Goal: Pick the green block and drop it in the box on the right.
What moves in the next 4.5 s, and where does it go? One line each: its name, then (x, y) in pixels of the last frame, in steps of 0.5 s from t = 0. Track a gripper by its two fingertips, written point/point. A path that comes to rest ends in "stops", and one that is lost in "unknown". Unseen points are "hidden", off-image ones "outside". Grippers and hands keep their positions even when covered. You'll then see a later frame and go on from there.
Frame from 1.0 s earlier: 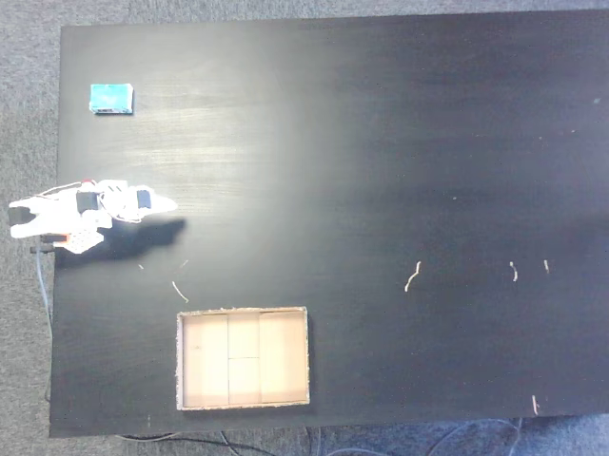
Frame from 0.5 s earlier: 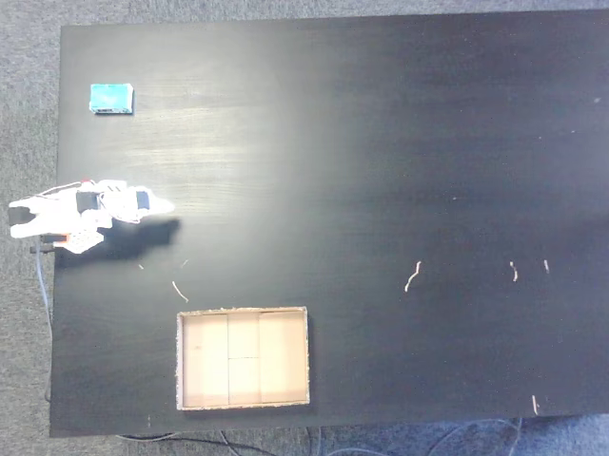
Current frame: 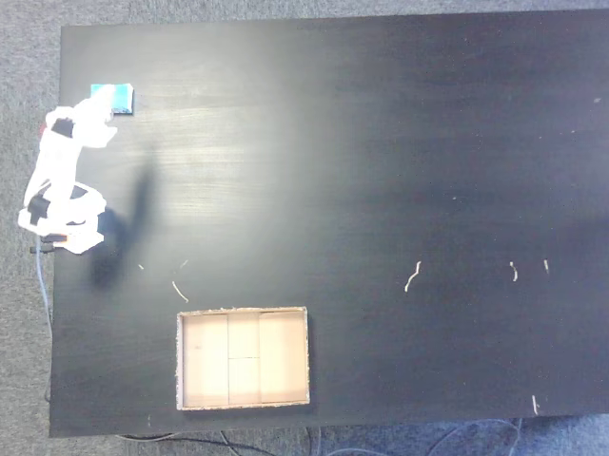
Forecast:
green block: (111, 99) (111, 99) (115, 99) (137, 134) (177, 221) (218, 307) (245, 360) (254, 362) (262, 364) (267, 365)
gripper: (113, 124)/(115, 95) (112, 130)/(115, 103) (118, 121)/(119, 99) (155, 112)/(160, 95) (221, 299)/(231, 295) (245, 366)/(257, 366) (232, 363)/(259, 364) (176, 209)/(179, 206) stops

